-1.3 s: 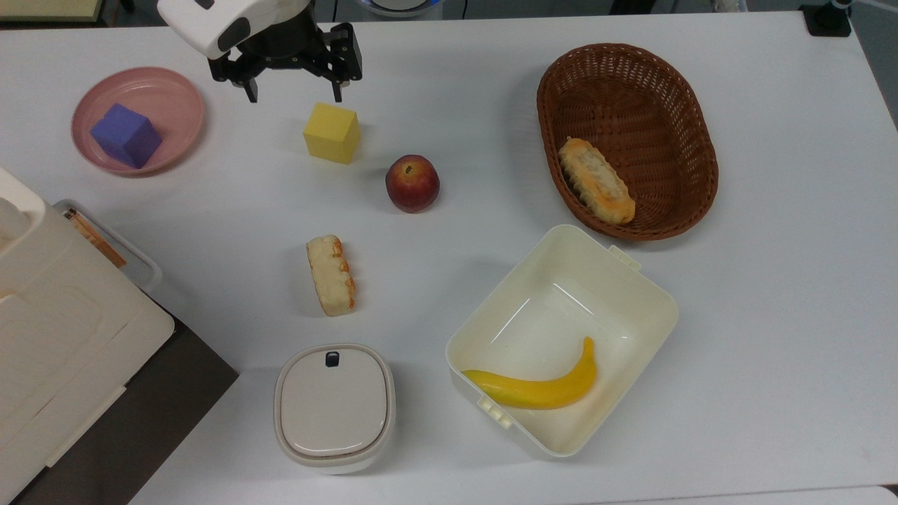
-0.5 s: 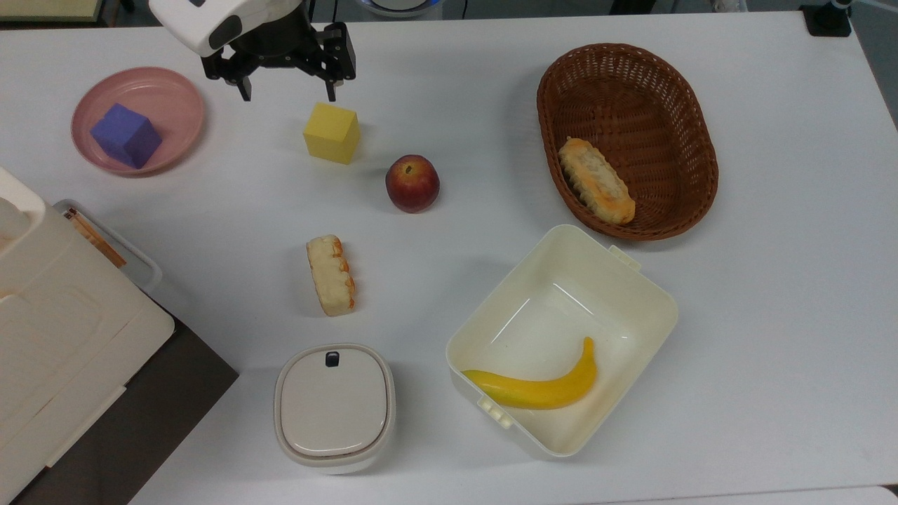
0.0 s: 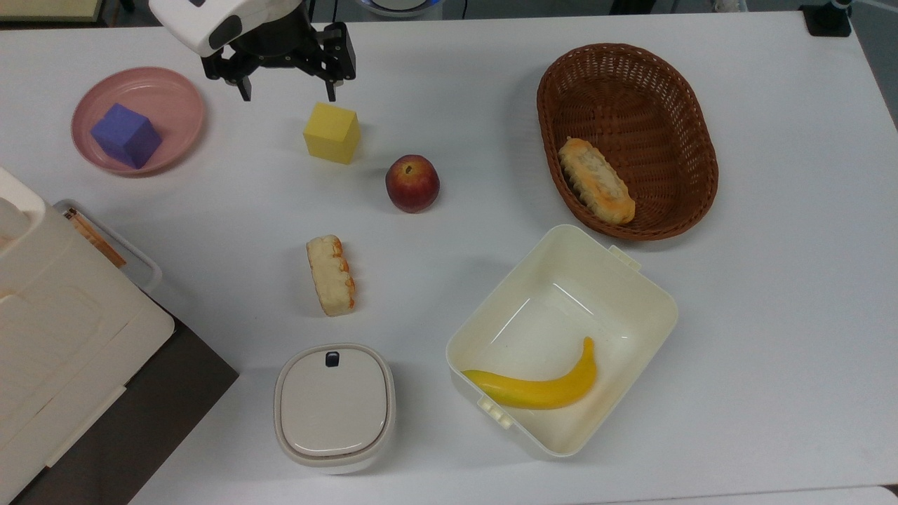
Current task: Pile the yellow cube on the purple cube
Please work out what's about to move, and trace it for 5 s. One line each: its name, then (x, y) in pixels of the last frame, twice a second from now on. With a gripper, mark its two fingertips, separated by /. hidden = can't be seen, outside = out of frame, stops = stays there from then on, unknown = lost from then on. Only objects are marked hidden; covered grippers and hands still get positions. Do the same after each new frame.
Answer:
gripper: (251, 93)/(328, 94) (250, 93)/(327, 94) (250, 93)/(327, 94) (250, 93)/(327, 94) (249, 95)/(326, 95) (237, 110)/(316, 112) (215, 150)/(289, 154) (233, 148)/(301, 151) (243, 115)/(310, 117) (258, 68)/(323, 70) (278, 90)/(338, 100)

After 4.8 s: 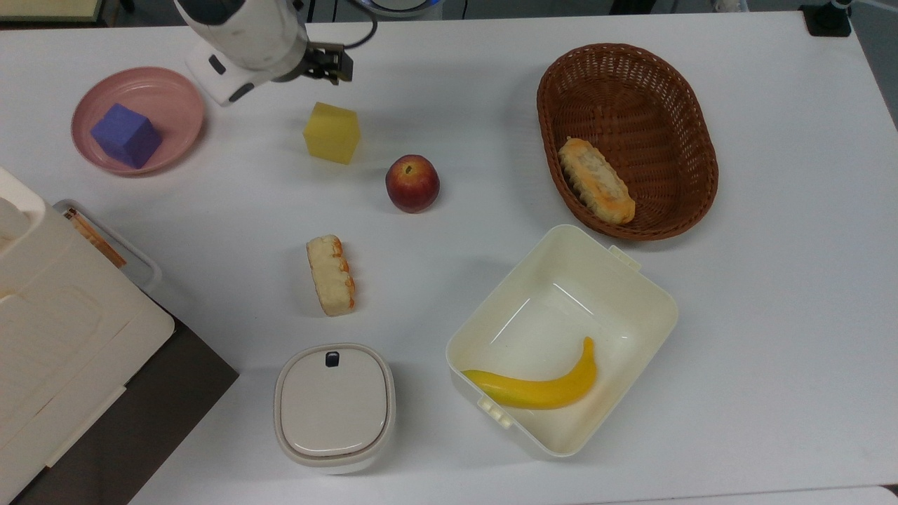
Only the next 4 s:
yellow cube: (331, 133) (332, 133) (335, 135) (307, 129) (194, 105) (131, 113) (114, 117) stops
gripper: (270, 71)/(333, 77) (291, 114)/(348, 127) (314, 126)/(362, 136) (290, 122)/(326, 130) (169, 90)/(210, 95) (100, 105)/(141, 107) (79, 105)/(138, 107) (67, 91)/(139, 94) (148, 90)/(224, 92)

